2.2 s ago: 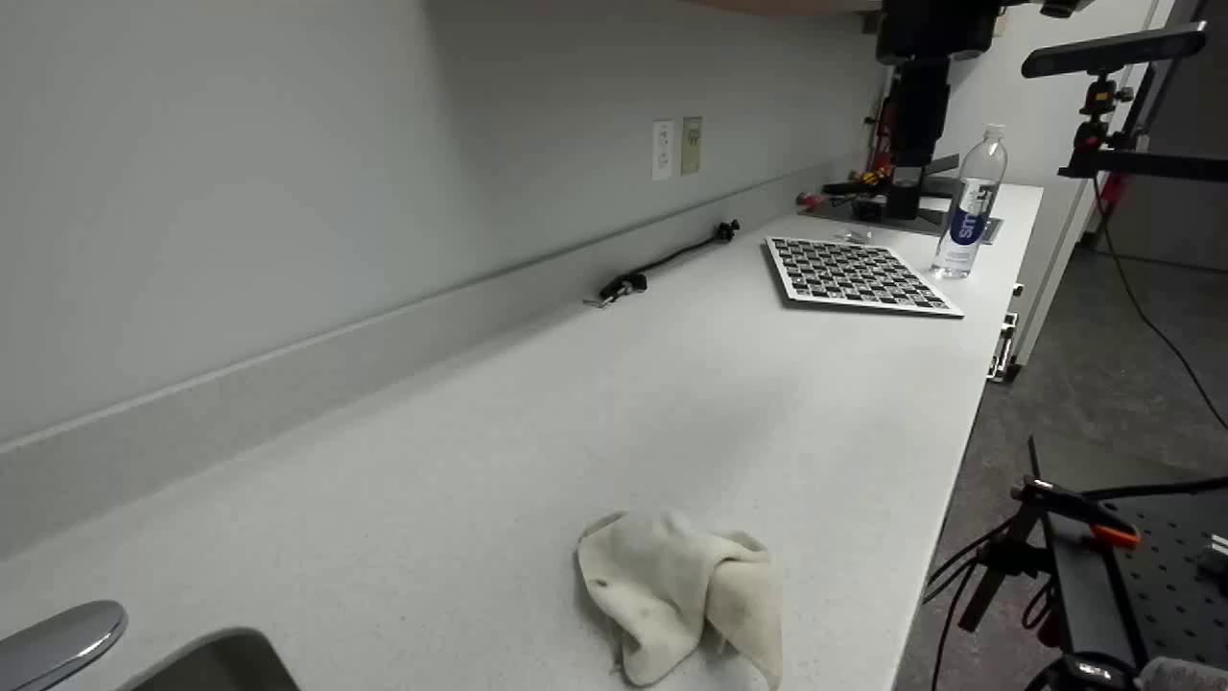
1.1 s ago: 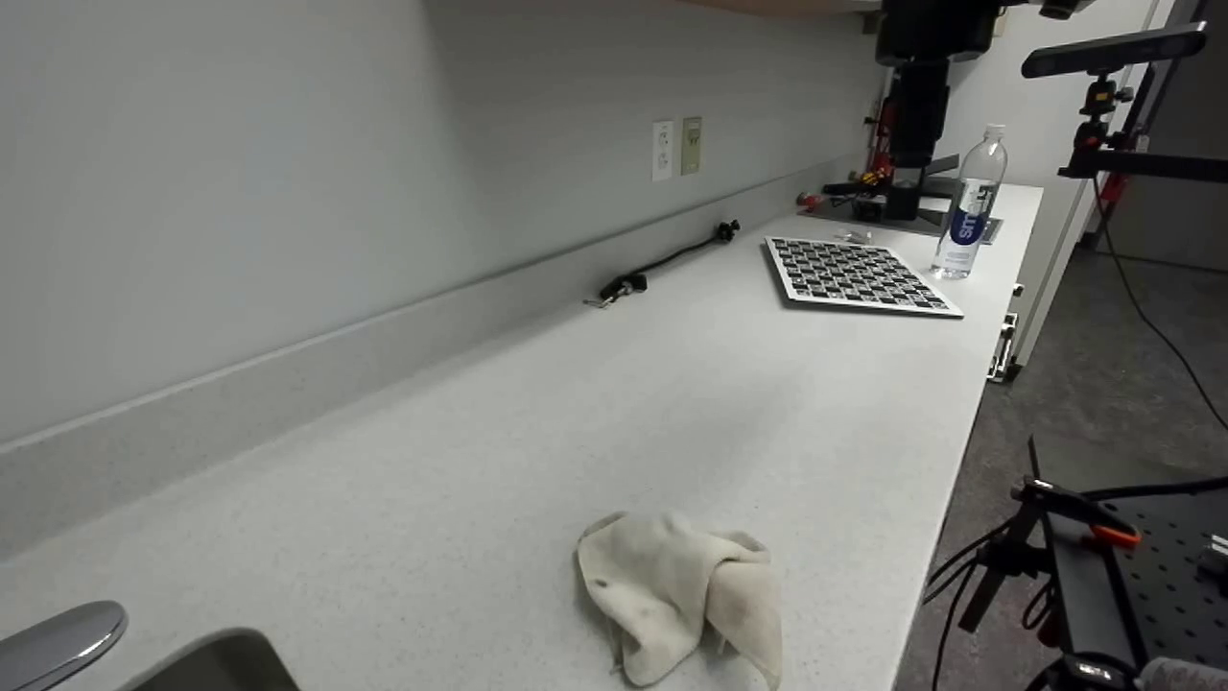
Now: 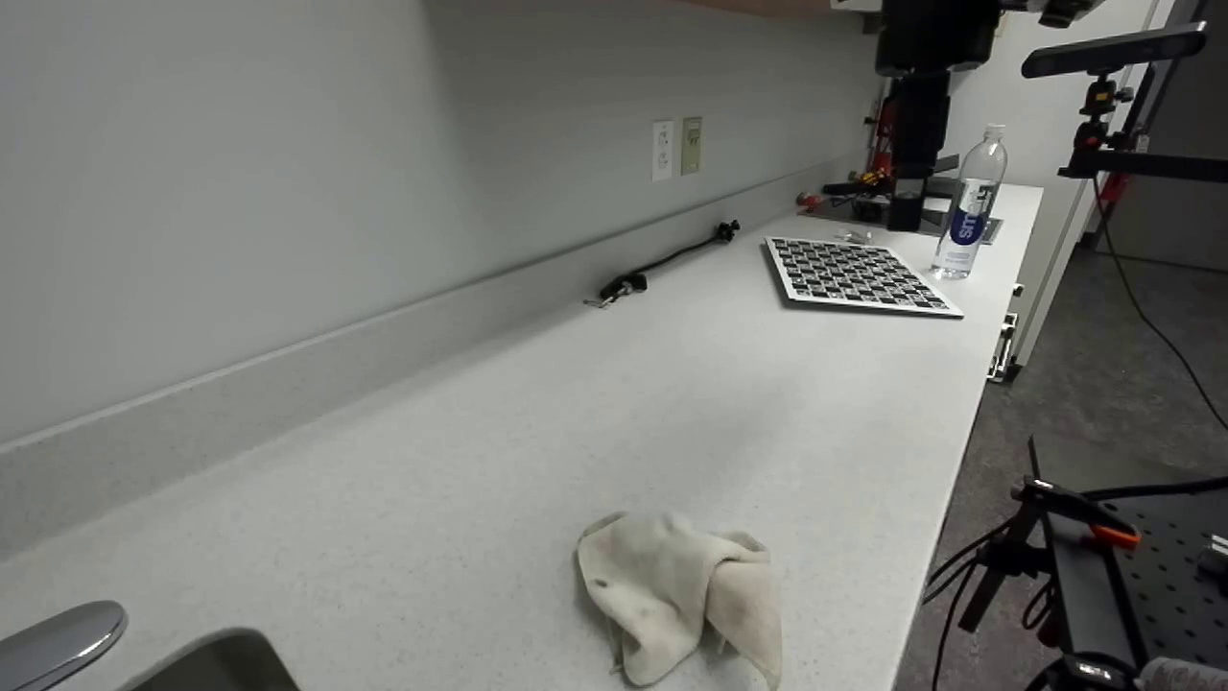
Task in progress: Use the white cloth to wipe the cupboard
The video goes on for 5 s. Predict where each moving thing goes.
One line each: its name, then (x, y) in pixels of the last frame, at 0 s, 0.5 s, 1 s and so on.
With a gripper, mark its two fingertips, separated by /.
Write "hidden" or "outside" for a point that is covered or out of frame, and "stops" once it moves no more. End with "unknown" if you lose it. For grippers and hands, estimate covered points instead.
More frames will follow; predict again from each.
white cloth: (681, 593) (681, 593) (681, 593) (681, 593) (681, 593) (681, 593) (680, 593) (674, 591) (663, 586) (658, 578) (687, 546)
gripper: (906, 215)/(903, 229) (898, 281)/(898, 309) (822, 350)/(823, 395) (751, 428)/(755, 494) (725, 484)/(728, 563) (727, 479)/(729, 555) (732, 507)/(736, 588) (699, 543)/(702, 635) (676, 562)/(673, 631) (661, 558)/(658, 574) (693, 541)/(692, 547)

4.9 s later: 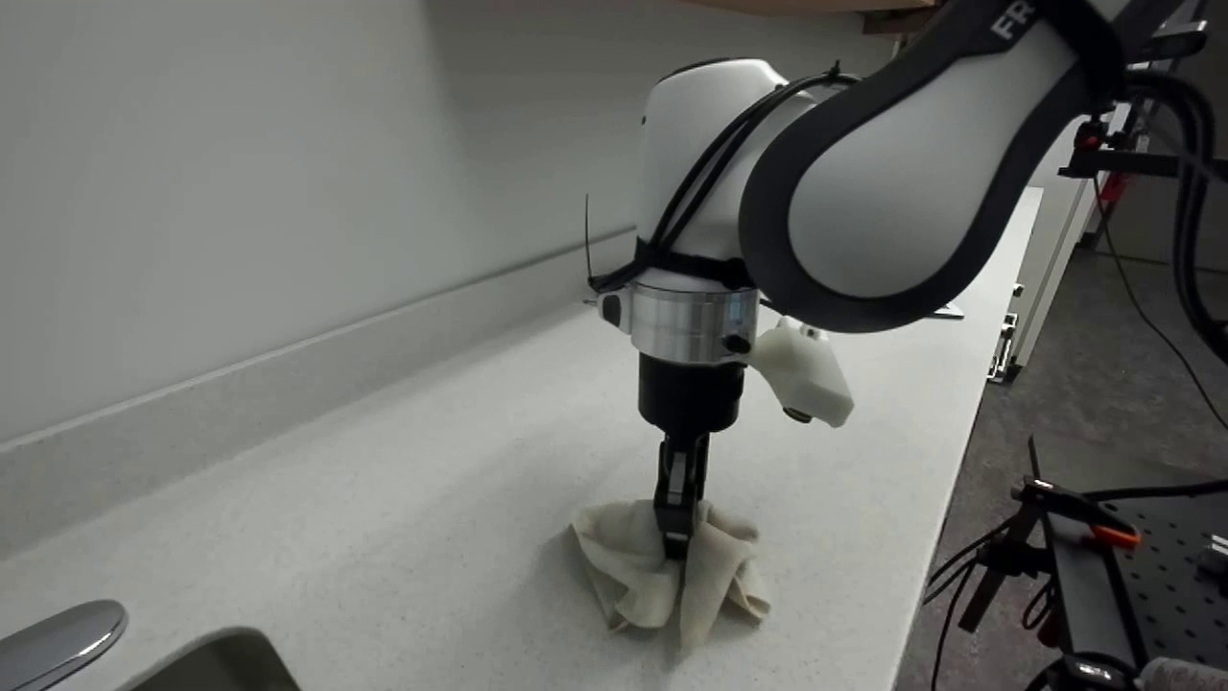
white cloth: (672, 566) (731, 489) (733, 337) (739, 195) (742, 161) (744, 153) hidden hidden hidden hidden hidden
gripper: (677, 548)/(676, 555) (739, 480)/(739, 485) (745, 329)/(746, 333) (748, 178)/(749, 182) (753, 144)/(754, 148) (753, 144)/(754, 148) (749, 126)/(749, 130) outside outside outside outside

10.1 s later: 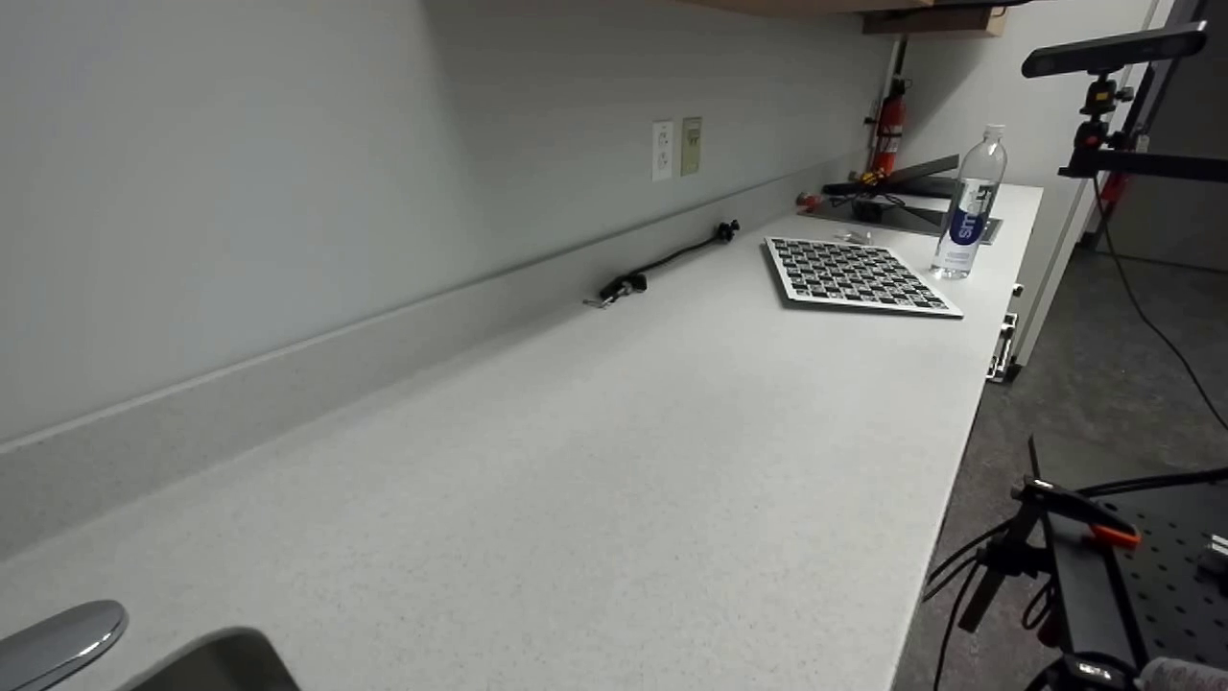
white cloth: hidden hidden hidden hidden hidden hidden (745, 185) (767, 221) (773, 255) (748, 382) (748, 382)
gripper: outside outside outside outside (768, 61)/(764, 62) (751, 133)/(747, 134) (753, 180)/(750, 181) (774, 215)/(771, 217) (788, 222)/(780, 227) (802, 210)/(774, 230) (825, 181)/(792, 206)

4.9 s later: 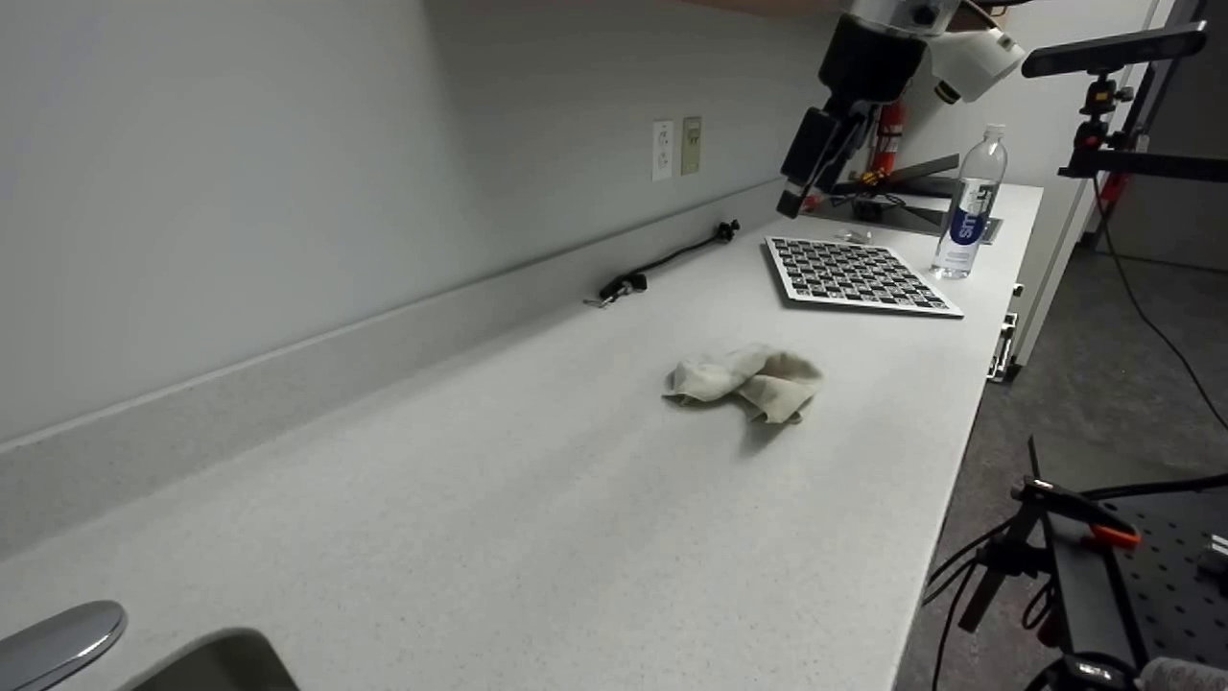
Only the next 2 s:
gripper: (821, 188)/(788, 212) (842, 136)/(810, 157) (863, 112)/(834, 131) stops

